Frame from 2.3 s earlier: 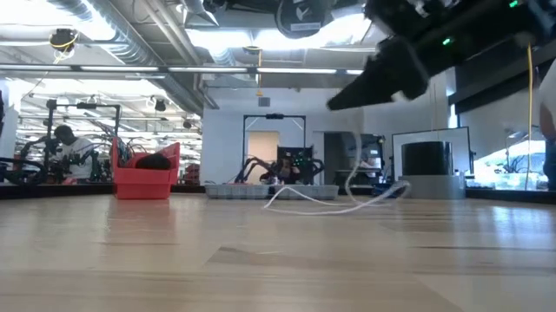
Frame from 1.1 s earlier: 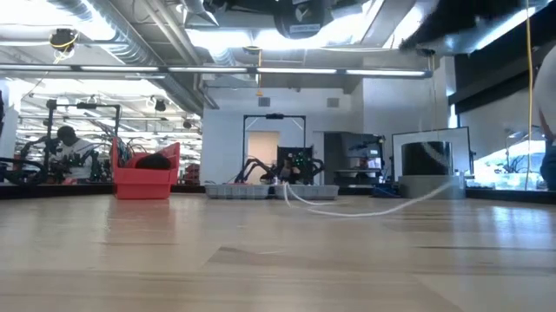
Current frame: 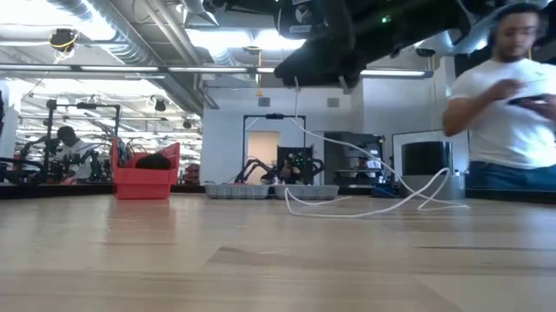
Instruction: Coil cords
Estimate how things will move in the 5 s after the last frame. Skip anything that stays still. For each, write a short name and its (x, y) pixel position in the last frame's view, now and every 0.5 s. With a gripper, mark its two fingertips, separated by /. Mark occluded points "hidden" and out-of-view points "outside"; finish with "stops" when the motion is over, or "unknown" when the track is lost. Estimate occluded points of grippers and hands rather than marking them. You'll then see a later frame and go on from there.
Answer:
white cord: (369, 182) (367, 180) (366, 179) (367, 184) (362, 191) (356, 190) (374, 192) (381, 194) (375, 184) (374, 182) (381, 190)
robot's right gripper: (276, 73)/(285, 81) (283, 60)/(286, 64) (286, 18)/(286, 18) (358, 11)/(359, 11) (320, 82)/(320, 82) outside (395, 12)/(395, 12) (439, 111)/(439, 110) (364, 42)/(368, 46) (297, 76)/(303, 80) (296, 78)/(298, 79)

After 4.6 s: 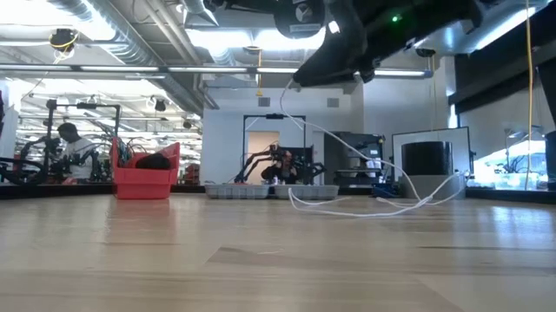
white cord: (374, 182) (382, 192) (381, 193) (379, 194) (374, 195) (361, 191) (365, 192) (376, 195) (384, 197) (362, 192) (352, 191)
robot's left gripper: (280, 9)/(280, 9) (280, 9)/(280, 9) (280, 8)/(281, 8) (276, 20)/(277, 21) (280, 3)/(280, 3) (280, 4)/(281, 4) (278, 13)/(279, 13) stops
robot's right gripper: (295, 77)/(302, 81) (298, 78)/(298, 79) (287, 15)/(287, 15) outside (359, 112)/(359, 112) (267, 50)/(267, 50) outside outside (429, 112)/(429, 112) (431, 103)/(426, 107) (315, 63)/(323, 73)

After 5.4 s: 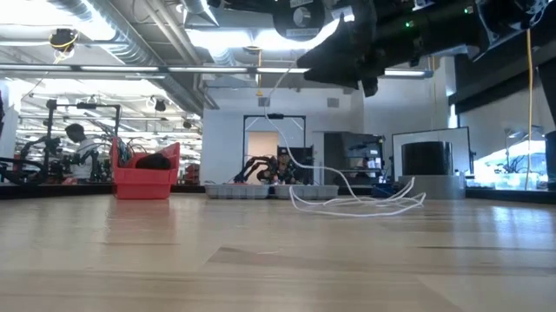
black spool: (301, 17) (301, 17) (301, 16) (300, 18) (298, 19) (302, 4) (302, 9) (297, 24) (292, 37) stops
white cord: (351, 191) (351, 191) (350, 191) (348, 192) (347, 195) (353, 193) (335, 193) (338, 194) (346, 195) (345, 193) (344, 191)
robot's left gripper: (279, 10)/(279, 10) (279, 10)/(279, 10) (279, 10)/(279, 10) (280, 9)/(280, 9) (279, 8)/(279, 8) outside (281, 2)/(281, 2) (276, 24)/(276, 24) (274, 29)/(274, 29) (280, 6)/(281, 6) (277, 19)/(277, 19)
robot's right gripper: (298, 63)/(305, 75) (298, 54)/(303, 66) (291, 69)/(292, 71) (290, 18)/(290, 18) outside (357, 108)/(357, 108) (280, 51)/(280, 51) outside outside (379, 116)/(379, 116) outside

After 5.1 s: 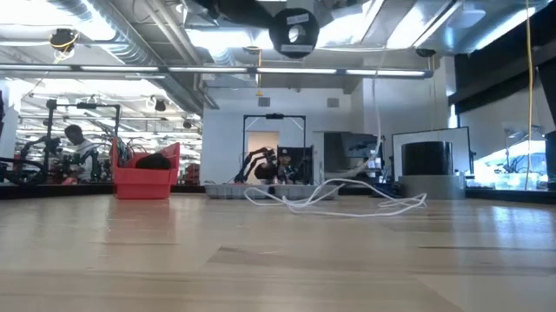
black spool: (294, 33) (295, 28) (297, 21) (292, 35) (291, 36) (269, 73) (255, 90) (278, 49) (285, 70) (292, 65) (300, 52)
white cord: (344, 191) (354, 194) (358, 192) (346, 194) (342, 182) (342, 182) (346, 187) (365, 187) (365, 192) stops
robot's left gripper: (276, 24)/(276, 24) (277, 22)/(277, 22) (277, 14)/(277, 14) (274, 26)/(274, 26) (273, 28)/(273, 28) (257, 58)/(258, 58) (241, 78)/(241, 78) (262, 37)/(262, 37) (267, 63)/(267, 63) (290, 33)/(290, 33) (290, 33)/(290, 33)
robot's right gripper: outside (421, 12)/(421, 12) (396, 136)/(396, 136) outside outside outside outside (423, 76)/(422, 77) (414, 118)/(417, 119) (338, 88)/(345, 94) (303, 79)/(309, 92)

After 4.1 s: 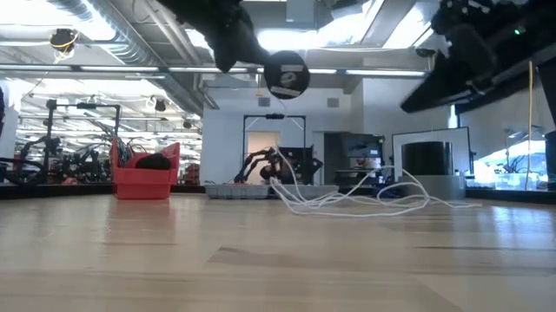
black spool: (286, 75) (294, 62) (302, 50) (308, 40) (301, 55) (307, 29) (343, 161) (326, 182) (324, 181) (344, 193) (361, 202)
white cord: (365, 192) (364, 192) (362, 191) (361, 191) (367, 189) (370, 191) (368, 194) (368, 194) (370, 194) (375, 197) (379, 199)
robot's left gripper: (271, 61)/(271, 62) (290, 33)/(290, 33) (290, 33)/(290, 33) (290, 32)/(290, 32) (284, 45)/(284, 45) (294, 7)/(294, 8) (297, 2)/(297, 2) (288, 37)/(289, 38) (291, 59)/(292, 58) (300, 142)/(301, 144) (311, 154)/(311, 155)
robot's right gripper: (403, 107)/(407, 109) (322, 87)/(328, 95) (302, 79)/(308, 91) (297, 67)/(297, 69) (340, 12)/(340, 12) (381, 96)/(381, 96) (352, 135)/(352, 135) (354, 144)/(357, 140) (386, 135)/(379, 134) (376, 160)/(369, 155) (373, 137)/(361, 137)

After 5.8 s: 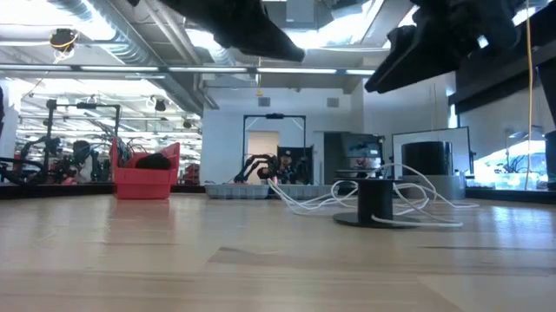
robot's left gripper: (305, 66)/(304, 65) (247, 58)/(247, 57) (218, 87)/(218, 87) (220, 76)/(220, 75) (184, 64)/(183, 63) (156, 74)/(156, 74) (153, 87)/(153, 86) stops
robot's right gripper: (374, 91)/(365, 90) (396, 87)/(393, 90) (420, 55)/(420, 56) (433, 84)/(433, 84) (441, 75)/(440, 76) stops

